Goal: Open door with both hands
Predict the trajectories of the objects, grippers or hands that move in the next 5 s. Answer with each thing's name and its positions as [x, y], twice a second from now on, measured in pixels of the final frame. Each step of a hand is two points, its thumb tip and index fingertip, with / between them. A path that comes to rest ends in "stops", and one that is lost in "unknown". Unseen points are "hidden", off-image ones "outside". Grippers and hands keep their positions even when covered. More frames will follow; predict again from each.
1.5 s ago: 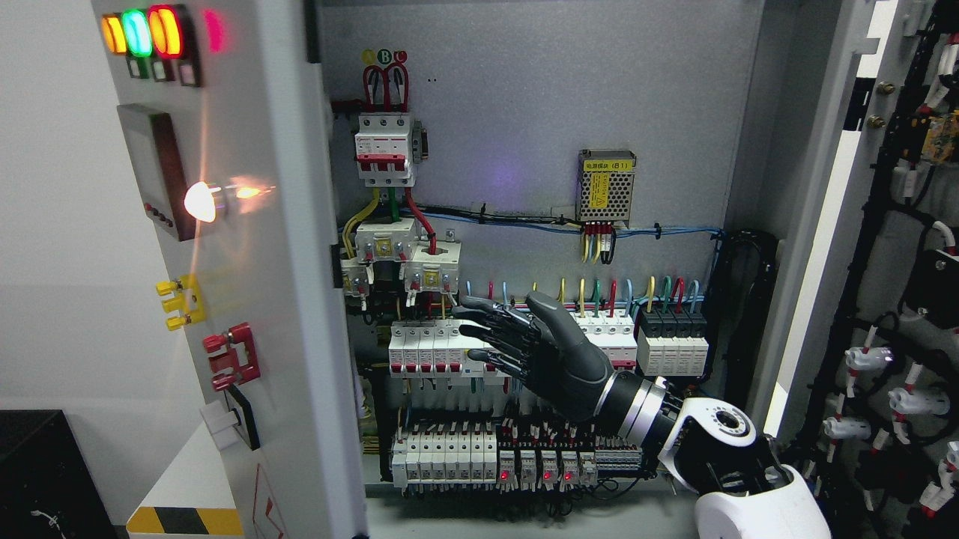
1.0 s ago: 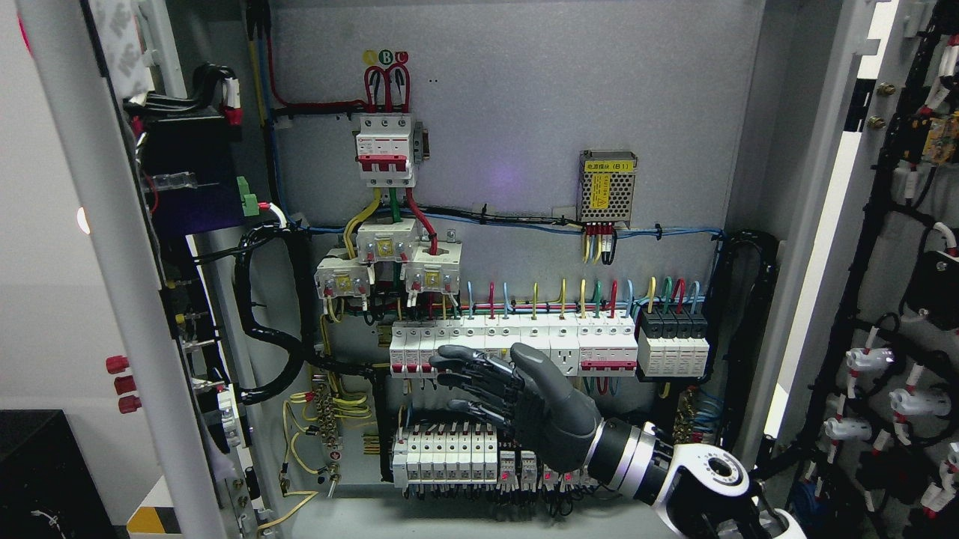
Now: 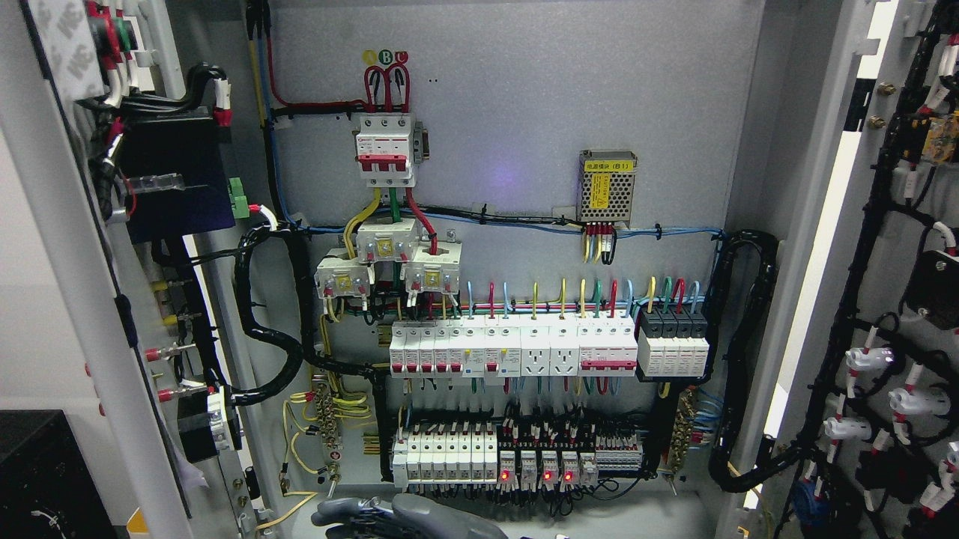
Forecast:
grey cabinet door with indicator lamps and black meter: [127, 258] [118, 266] [109, 274] [102, 280] stops
right robot hand: [396, 500]/[319, 508] outside outside outside outside [426, 533]/[351, 519] [509, 517]/[427, 488] [593, 502]/[503, 457] [651, 521]/[556, 469] [701, 538]/[610, 491] [761, 538]/[674, 497]

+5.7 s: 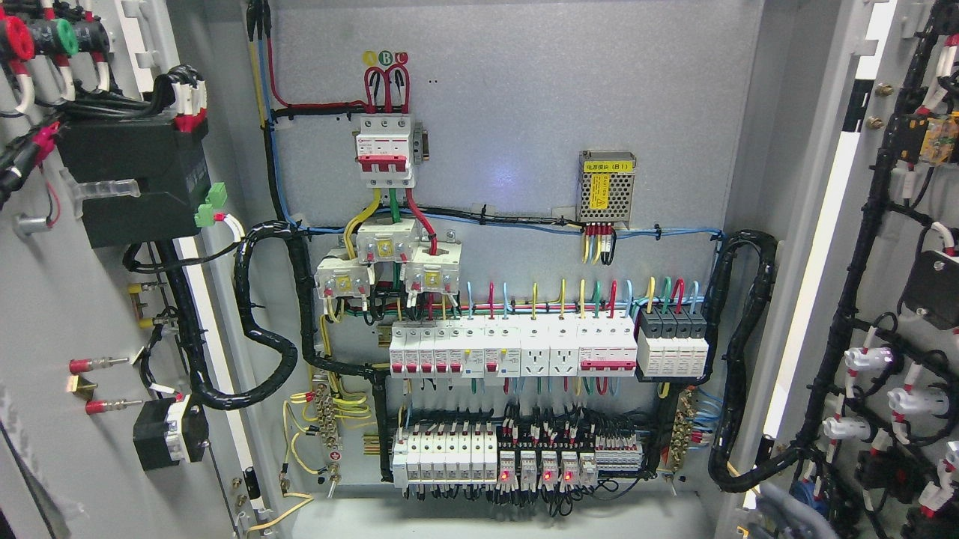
grey cabinet door with indicator lamps and black meter: [100, 281] [100, 281] [100, 281] [98, 284] [96, 286] [93, 289] [90, 292] [87, 295] [85, 298] stops
left robot hand: outside [278, 538]/[339, 513] [250, 536]/[315, 497] [201, 537]/[265, 505] [152, 538]/[215, 513] [104, 538]/[165, 516] [48, 538]/[108, 513] [4, 538]/[54, 518] [0, 538]/[28, 526] [0, 538]/[12, 530] outside
right robot hand: [845, 538]/[761, 488] [897, 533]/[809, 473] [932, 523]/[842, 466] [942, 529]/[871, 486] [953, 535]/[901, 506] [958, 538]/[919, 518] outside outside outside outside outside

